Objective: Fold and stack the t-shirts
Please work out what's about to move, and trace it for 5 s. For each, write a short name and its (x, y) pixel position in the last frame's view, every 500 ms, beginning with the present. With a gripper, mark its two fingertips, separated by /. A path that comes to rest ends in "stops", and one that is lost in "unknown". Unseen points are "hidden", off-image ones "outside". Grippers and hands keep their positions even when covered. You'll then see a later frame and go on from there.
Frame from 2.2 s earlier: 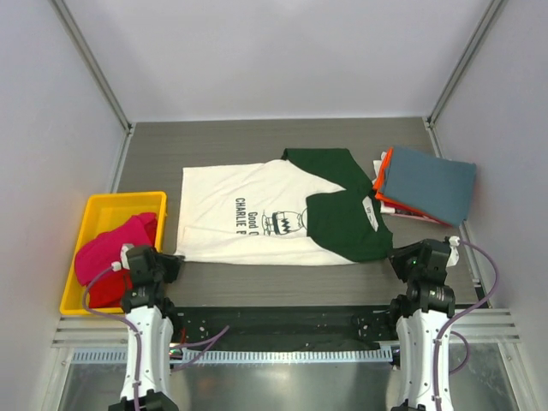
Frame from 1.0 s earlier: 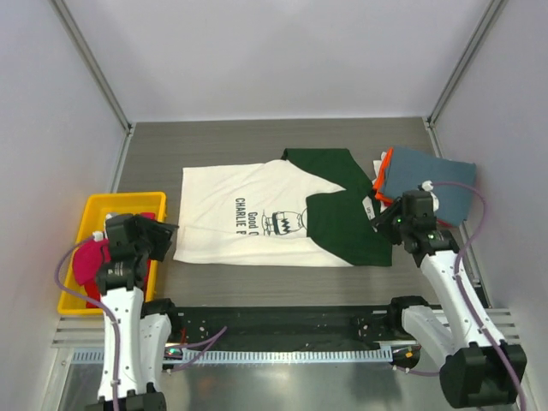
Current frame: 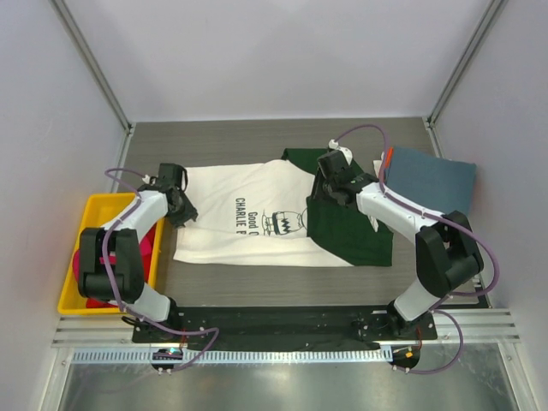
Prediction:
robot's left gripper: (185, 225)/(193, 220) (186, 227)/(186, 227) (176, 229)/(176, 229) (170, 224)/(184, 214) (169, 179)/(185, 167) (175, 172)/(189, 160) (178, 177)/(188, 164) (179, 174)/(190, 163) (182, 168)/(187, 163) (185, 168)/(185, 168) (181, 168)/(181, 168)
robot's right gripper: (312, 196)/(322, 197) (315, 201)/(325, 202) (319, 199)/(329, 201) (336, 180)/(349, 184) (334, 155)/(350, 160) (337, 147)/(352, 153) (327, 149)/(338, 155) (336, 154)/(339, 155) (337, 155)/(338, 155) (338, 154)/(339, 155) (345, 148)/(346, 148)

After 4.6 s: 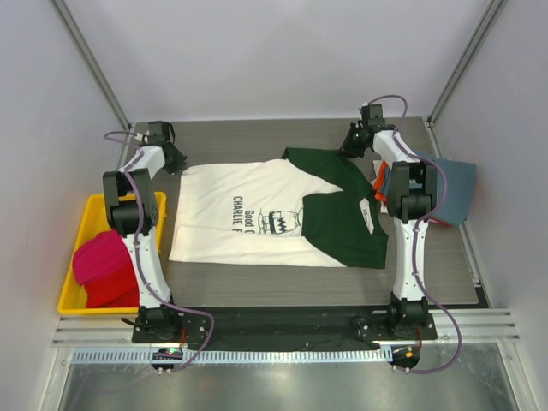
white and green printed t-shirt: (280, 212) (281, 212) (281, 212) (281, 212) (281, 216) (281, 220) (281, 224) stops
robot's left gripper: (184, 168)/(184, 168) (181, 167)/(181, 167) (180, 166)/(180, 166) (177, 166)/(177, 166) (172, 174)/(172, 174) (168, 176)/(168, 176) (168, 188)/(168, 188) (167, 198)/(167, 198) (164, 207)/(174, 194) (193, 186)/(205, 177) (239, 200)/(250, 195)
robot's right gripper: (339, 154)/(340, 154) (345, 148)/(346, 148) (344, 156)/(345, 156) (346, 156)/(347, 156) (349, 168)/(350, 168) (351, 184)/(352, 185) (353, 195)/(354, 196) (354, 211)/(355, 211) (348, 208)/(362, 215) (330, 182)/(347, 187) (317, 193)/(331, 195)

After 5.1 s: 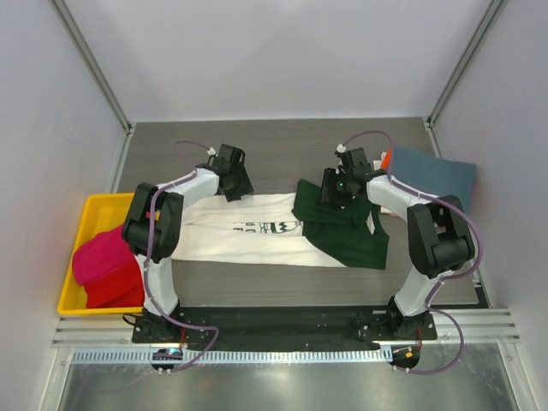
robot's left gripper: (242, 198)/(252, 194) (242, 198)/(252, 193) (242, 198)/(252, 194) (241, 198)/(253, 193) (266, 199)/(278, 197) (275, 207)/(286, 205) (283, 205)/(298, 206) (319, 223)/(331, 230) (317, 229)/(325, 233) (322, 236)/(322, 236) (311, 231)/(324, 239)
robot's right gripper: (318, 202)/(330, 204) (328, 217)/(330, 217) (328, 236)/(346, 239) (317, 201)/(334, 203) (326, 208)/(326, 208) (325, 250)/(339, 253) (333, 222)/(346, 224) (351, 217)/(364, 220) (349, 220)/(361, 223) stops

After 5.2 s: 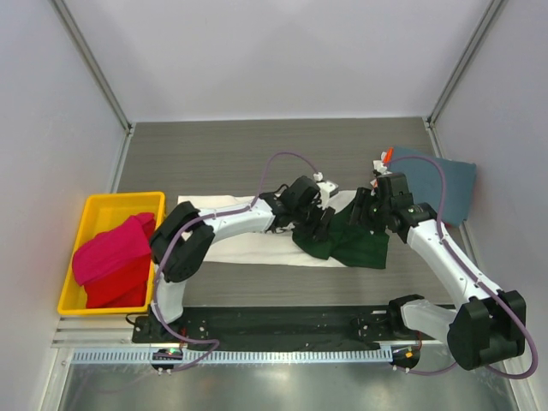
robot's left gripper: (316, 230)/(327, 238) (315, 232)/(325, 238) (318, 237)/(318, 237) (315, 242)/(315, 242) (310, 249)/(310, 249) (306, 251)/(306, 251) (300, 247)/(300, 247) stops
robot's right gripper: (345, 221)/(360, 225) (344, 221)/(359, 225) (344, 221)/(359, 225) (336, 227)/(354, 232) (323, 221)/(339, 223) (326, 241)/(335, 243) (333, 247)/(344, 250) (319, 222)/(332, 221) (315, 235)/(325, 233) (318, 238)/(319, 238) (333, 240)/(333, 240)

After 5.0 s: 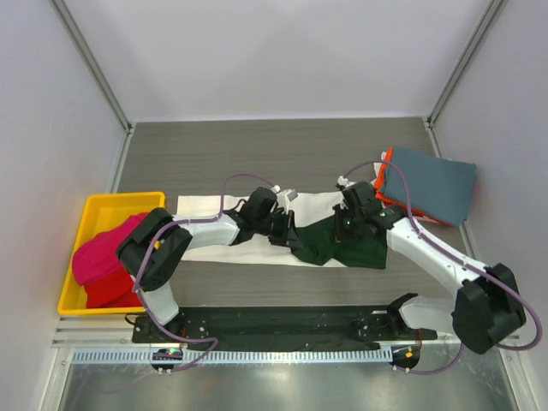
robot's left gripper: (303, 247)/(303, 247) (302, 247)/(302, 247) (297, 248)/(297, 248) (296, 250)/(296, 250) (298, 249)/(298, 249) (296, 250)/(296, 250) (299, 250)/(299, 250) (295, 246)/(295, 246) (296, 240)/(296, 240) (295, 239)/(295, 239) (295, 231)/(296, 231)
robot's right gripper: (332, 239)/(332, 239) (348, 256)/(348, 256) (355, 264)/(355, 264) (349, 268)/(349, 268) (348, 274)/(348, 274) (353, 255)/(353, 255) (351, 252)/(351, 252) (349, 244)/(349, 244) (353, 241)/(353, 241) stops

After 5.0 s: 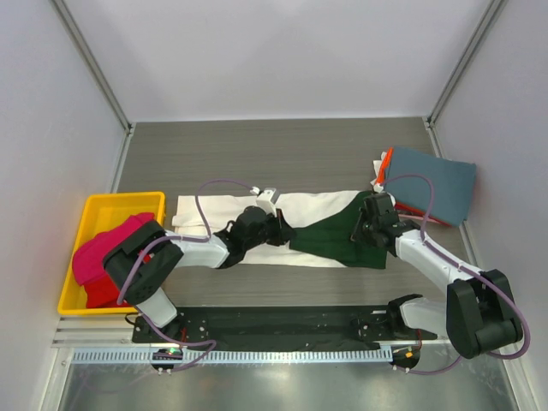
white and green printed t-shirt: (281, 229) (281, 229) (281, 229) (281, 229) (280, 229) (280, 229) (279, 228) (255, 191) (249, 180) stops
robot's left gripper: (295, 231)/(296, 231) (286, 232)/(295, 232) (305, 226)/(306, 227) (301, 247)/(301, 247) (291, 241)/(293, 241) (238, 218)/(240, 217) (204, 228)/(205, 227) (203, 230)/(203, 229) (223, 239)/(231, 238) (221, 238)/(226, 238) (214, 237)/(214, 237)
robot's right gripper: (352, 237)/(352, 237) (347, 238)/(357, 241) (350, 233)/(350, 234) (353, 256)/(353, 256) (359, 255)/(359, 255) (350, 240)/(350, 240) (347, 239)/(347, 239) (314, 173)/(315, 173) (311, 155)/(321, 159) (316, 198)/(326, 202) (319, 210)/(328, 213)

